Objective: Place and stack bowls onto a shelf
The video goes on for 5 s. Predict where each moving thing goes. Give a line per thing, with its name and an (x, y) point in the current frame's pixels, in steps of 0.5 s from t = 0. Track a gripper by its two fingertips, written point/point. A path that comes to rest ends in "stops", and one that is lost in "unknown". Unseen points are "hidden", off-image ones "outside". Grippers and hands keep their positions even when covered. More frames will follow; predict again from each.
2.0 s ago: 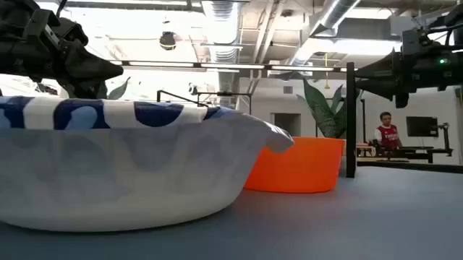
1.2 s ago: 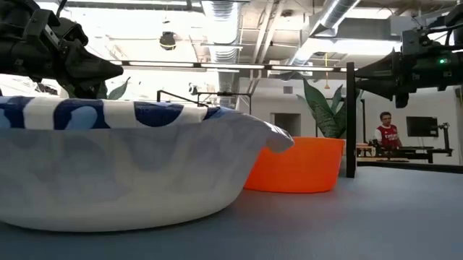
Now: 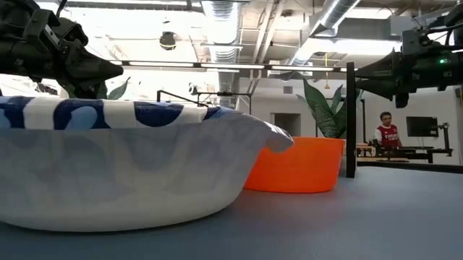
robot's left gripper: (122, 72)/(122, 72) (122, 72)/(122, 72) (122, 72)/(122, 72) (125, 75)/(125, 75) (127, 50)/(127, 49) (123, 26)/(119, 14) outside outside (142, 46)/(147, 38) (121, 90)/(123, 86) (104, 124)/(105, 123)
robot's right gripper: (354, 77)/(355, 88) (354, 77)/(355, 88) (354, 77)/(355, 88) (354, 78)/(355, 88) (355, 69)/(355, 86) (365, 29)/(359, 49) outside outside (357, 1)/(362, 13) (352, 14)/(358, 26) (353, 17)/(359, 28)

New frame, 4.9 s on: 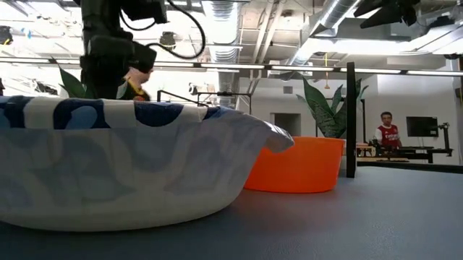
blue patterned paper bowl: hidden hidden hidden hidden hidden (119, 61) (213, 26) (231, 84) (256, 90) (284, 102) (299, 109)
robot's left gripper: (108, 118)/(110, 116) (93, 146)/(94, 148) (99, 152)/(100, 153) (94, 149)/(94, 149) (91, 111)/(91, 111) (121, 46)/(121, 46) (217, 4)/(217, 4) (228, 73)/(228, 73) (244, 84)/(244, 84) (275, 86)/(275, 86) (283, 103)/(283, 103)

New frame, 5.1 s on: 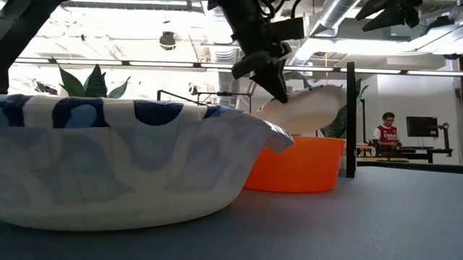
blue patterned paper bowl: (301, 110) (309, 120) (317, 130) (318, 135) stops
robot's left gripper: (286, 102)/(286, 102) (282, 126)/(282, 126) (297, 117)/(296, 119) (293, 103)/(290, 111) (251, 67)/(247, 62) (176, 37)/(169, 25) (108, 53)/(100, 39) (85, 83)/(73, 71) (103, 102)/(85, 94) (101, 145)/(77, 144) (86, 158)/(76, 158)

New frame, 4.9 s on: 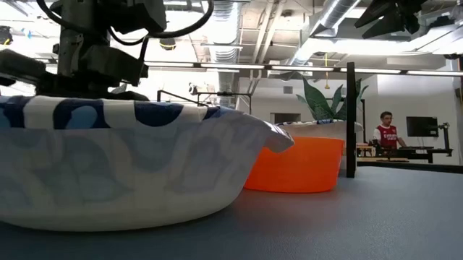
blue patterned paper bowl: hidden hidden hidden (122, 66) (231, 35) (279, 57) (302, 93) (305, 97) (308, 101) (318, 114) (326, 124)
robot's left gripper: (88, 158)/(71, 158) (67, 155)/(67, 155) (77, 105)/(77, 105) (127, 54)/(127, 54) (204, 36)/(204, 36) (247, 75)/(247, 75) (261, 98)/(261, 98) (267, 93)/(267, 93) (274, 106)/(274, 106) (278, 111)/(278, 111) (279, 118)/(289, 111)

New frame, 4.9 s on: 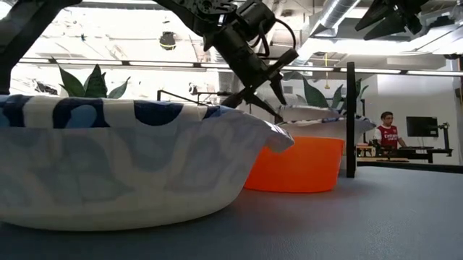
robot's left gripper: (281, 117)/(288, 111) (267, 115)/(283, 102) (170, 50)/(172, 32) (57, 18)/outside outside outside outside outside outside outside (117, 45)/(117, 45)

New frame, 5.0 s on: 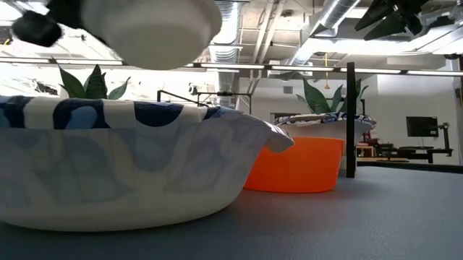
blue patterned paper bowl: (325, 133) (325, 133) (325, 133) (325, 133) (325, 133) (325, 133) (325, 133) (327, 133) (337, 134) stops
blue patterned paper bowl: (326, 127) (326, 127) (326, 127) (326, 127) (326, 127) (326, 127) (326, 127) (328, 127) (337, 129) stops
blue patterned paper bowl: (150, 25) (212, 59) (267, 82) (299, 93) (312, 98) (319, 102) (326, 105) (327, 111) (333, 118) (333, 122) (333, 122)
robot's left gripper: (117, 45)/(117, 45) (187, 61)/(187, 61) (240, 75)/(240, 75) (269, 84)/(269, 84) (277, 87)/(277, 87) (288, 91)/(288, 91) (286, 95)/(286, 95) (285, 100)/(285, 100) (287, 112)/(289, 110) (283, 111)/(295, 104) (268, 105)/(281, 99)
robot's right gripper: (354, 30)/(362, 40) (354, 30)/(362, 40) (354, 30)/(362, 40) (354, 30)/(363, 41) (354, 31)/(363, 40) (354, 31)/(363, 40) (354, 31)/(363, 40) (354, 31)/(363, 40) (354, 31)/(363, 40) (355, 32)/(363, 41) (384, 83)/(397, 85)

